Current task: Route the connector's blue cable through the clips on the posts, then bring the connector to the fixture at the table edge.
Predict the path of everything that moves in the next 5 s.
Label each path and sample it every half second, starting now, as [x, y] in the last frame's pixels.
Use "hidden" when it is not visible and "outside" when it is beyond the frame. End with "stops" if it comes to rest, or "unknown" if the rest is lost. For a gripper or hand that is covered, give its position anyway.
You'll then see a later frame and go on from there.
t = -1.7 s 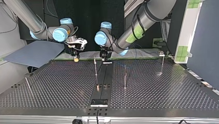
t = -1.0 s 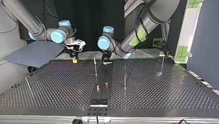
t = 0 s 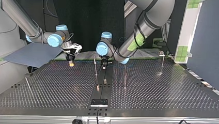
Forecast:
small cable connector: [72, 65] [72, 67] [73, 70] [73, 70] [74, 70] stops
robot's left gripper: [104, 68] [104, 69] [105, 70] [105, 70] [103, 70] [106, 67] [103, 63] [98, 56] [95, 54] [95, 54] [92, 49]
robot's right gripper: [73, 63] [74, 66] [73, 68] [74, 68] [75, 68] stops

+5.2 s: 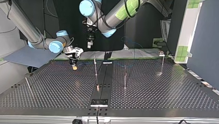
blue cable: [119, 64] [119, 64] [119, 64] [119, 64] [119, 64] [119, 64] [119, 64] [116, 65] [113, 65] [110, 65] [106, 64]
small cable connector: [75, 69] [75, 69] [75, 68] [75, 68] [75, 67] [75, 67] [75, 67] [68, 70] [60, 72] [48, 72] [29, 73]
robot's left gripper: [90, 46] [92, 44] [95, 40] [98, 38] [104, 35] [112, 31] [116, 27] [122, 22] [122, 25] [123, 27] [125, 29]
robot's right gripper: [76, 67] [76, 66] [76, 66] [76, 66] [76, 66] [76, 66] [76, 66] [70, 67] [62, 70] [50, 70] [31, 71]

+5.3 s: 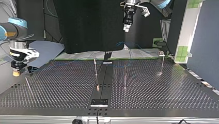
small cable connector: [17, 74] [14, 72] [17, 71] [26, 70] [26, 71] [28, 73] stops
robot's right gripper: [20, 72] [12, 70] [19, 69] [28, 68] [27, 69] [30, 72] [29, 73] stops

